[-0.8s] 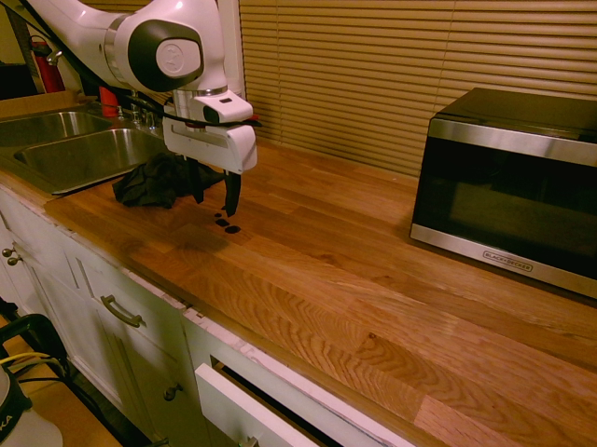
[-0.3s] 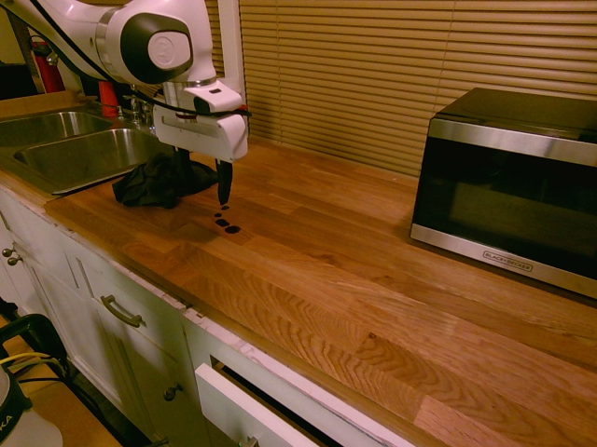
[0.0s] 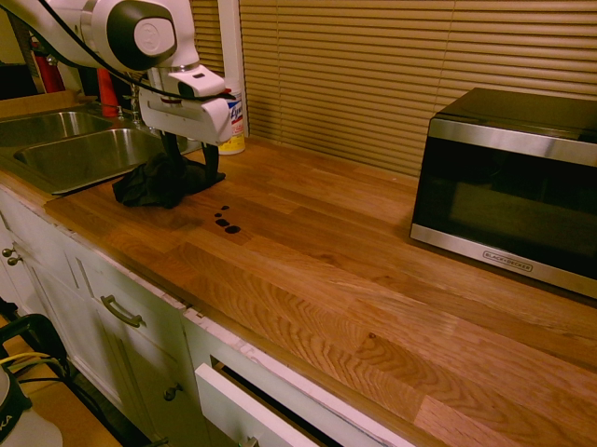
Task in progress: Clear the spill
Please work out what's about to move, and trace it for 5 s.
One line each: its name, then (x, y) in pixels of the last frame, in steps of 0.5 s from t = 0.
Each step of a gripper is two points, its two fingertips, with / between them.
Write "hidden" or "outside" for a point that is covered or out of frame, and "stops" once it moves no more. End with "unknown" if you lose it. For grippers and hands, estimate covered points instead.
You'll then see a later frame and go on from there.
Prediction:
dark cloth: (164, 181) (164, 181) (164, 181) (164, 181) (164, 181) (165, 182) (169, 183) (186, 193) (213, 213) (239, 227) (246, 230)
black two-finger robot gripper: (177, 172)/(211, 183) (142, 150)/(173, 161) (141, 159)/(170, 167) (142, 169)/(170, 174) (145, 173)/(168, 177) (151, 176)/(163, 179) (158, 179)/(167, 180) (176, 187)/(186, 189) (204, 205)/(215, 208) (230, 219)/(242, 223) (234, 220)/(246, 225)

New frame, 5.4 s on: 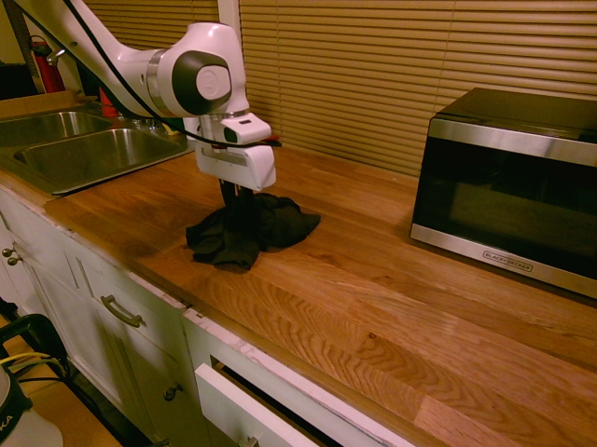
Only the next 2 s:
dark cloth: (248, 229) (205, 202) (181, 187) (156, 180) (149, 180)
black two-finger robot gripper: (232, 219)/(245, 224) (188, 188)/(200, 191) (161, 174)/(173, 176) (136, 169)/(147, 171) (129, 170)/(140, 172)

